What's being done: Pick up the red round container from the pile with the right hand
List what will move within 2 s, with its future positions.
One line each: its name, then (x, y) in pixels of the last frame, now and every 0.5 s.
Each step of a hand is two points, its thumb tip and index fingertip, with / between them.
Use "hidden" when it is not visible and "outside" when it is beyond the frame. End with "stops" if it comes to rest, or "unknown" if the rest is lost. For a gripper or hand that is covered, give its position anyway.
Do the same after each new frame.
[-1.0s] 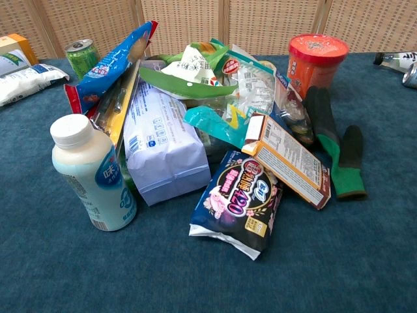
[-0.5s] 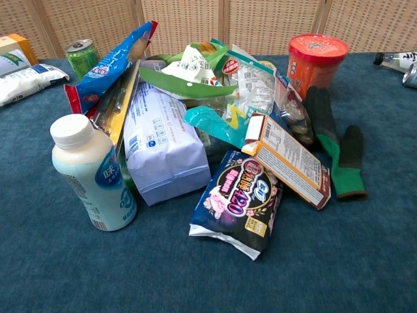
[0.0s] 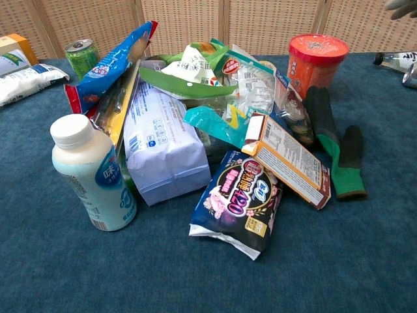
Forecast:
red round container: (315, 67) (315, 67) (314, 62) (312, 52) (310, 21)
right robot hand: (405, 78)/(386, 8) (346, 58)/(331, 10) (323, 63)/(307, 19) (319, 54)/(304, 11) outside

